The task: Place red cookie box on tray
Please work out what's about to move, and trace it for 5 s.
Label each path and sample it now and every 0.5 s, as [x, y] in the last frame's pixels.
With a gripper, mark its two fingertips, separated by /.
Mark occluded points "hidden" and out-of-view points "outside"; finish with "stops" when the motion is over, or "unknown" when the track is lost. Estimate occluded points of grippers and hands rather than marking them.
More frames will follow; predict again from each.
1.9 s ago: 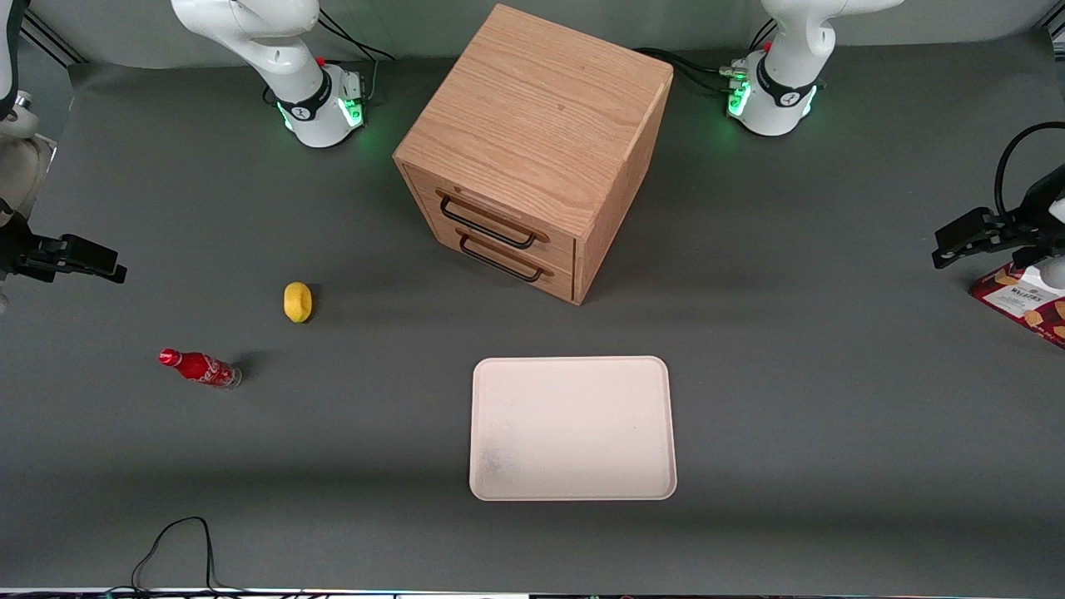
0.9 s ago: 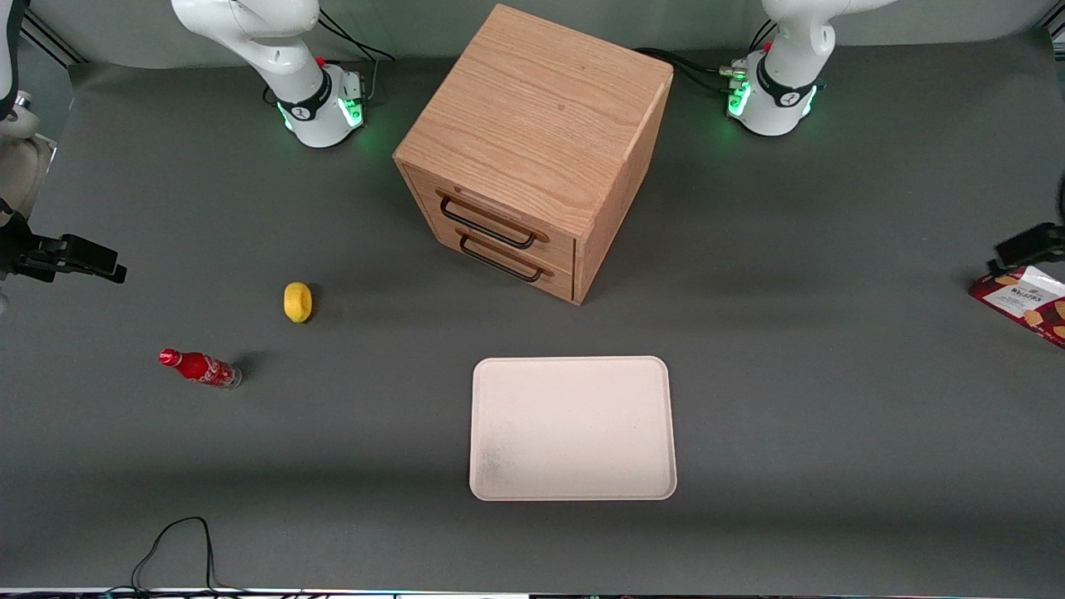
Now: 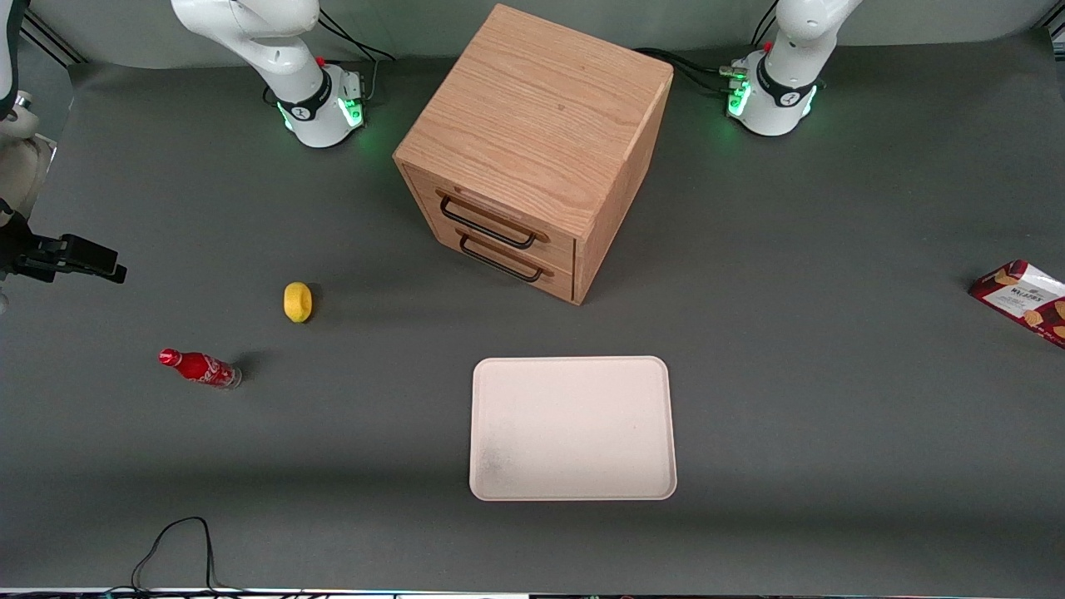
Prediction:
gripper: outside outside outside outside outside [1059, 316]/outside outside outside outside outside outside

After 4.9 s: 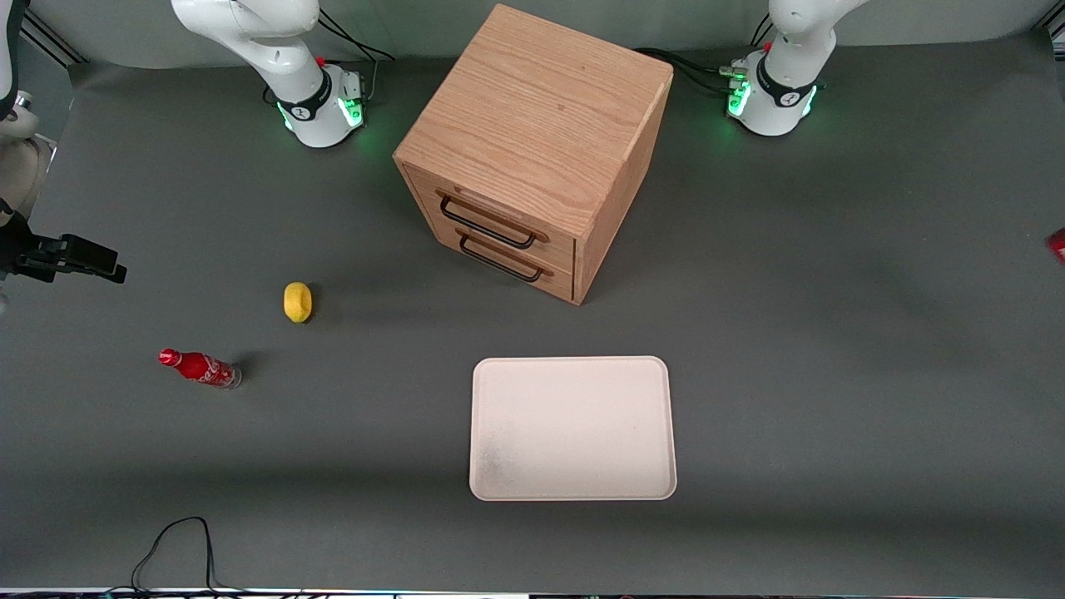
red cookie box: [1063, 296] [965, 316] [817, 323] [703, 342] [665, 378] [658, 406] [653, 420] stops
gripper: outside [979, 314]/[980, 314] [817, 323]/[819, 323] [702, 337]/[704, 337] [661, 380]/[662, 380] [650, 413]/[651, 413] [653, 420]/[654, 420] [646, 425]/[670, 423] [649, 422]/[702, 413] [696, 359]/[760, 344] [793, 304]/[865, 285]

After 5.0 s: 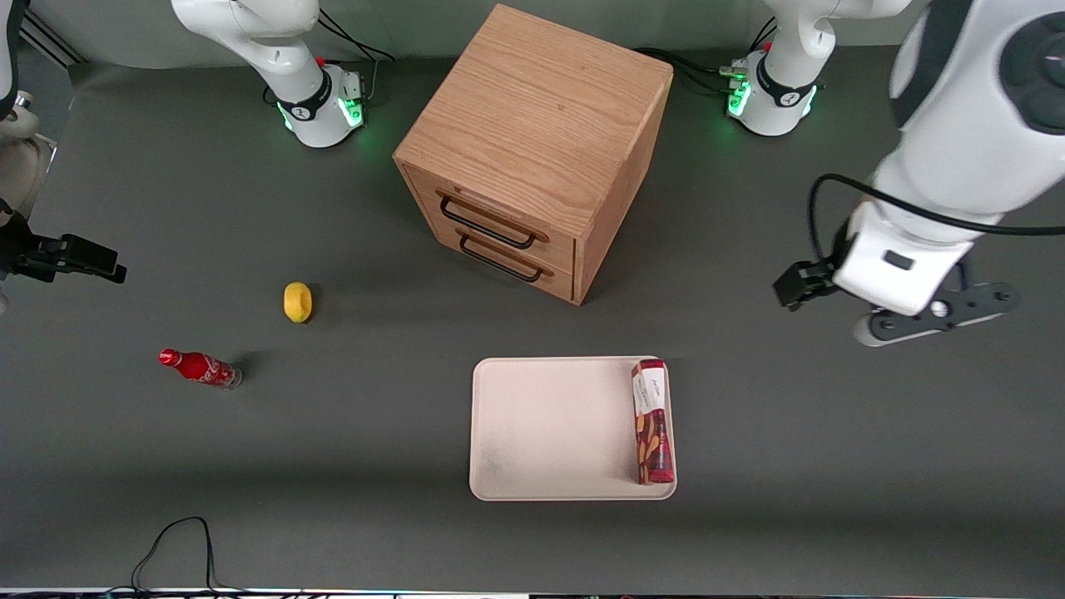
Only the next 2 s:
gripper: [793, 304]/[865, 285] [903, 282]/[975, 272] [916, 285]/[986, 275] [917, 272]/[987, 263] [913, 263]/[982, 254]

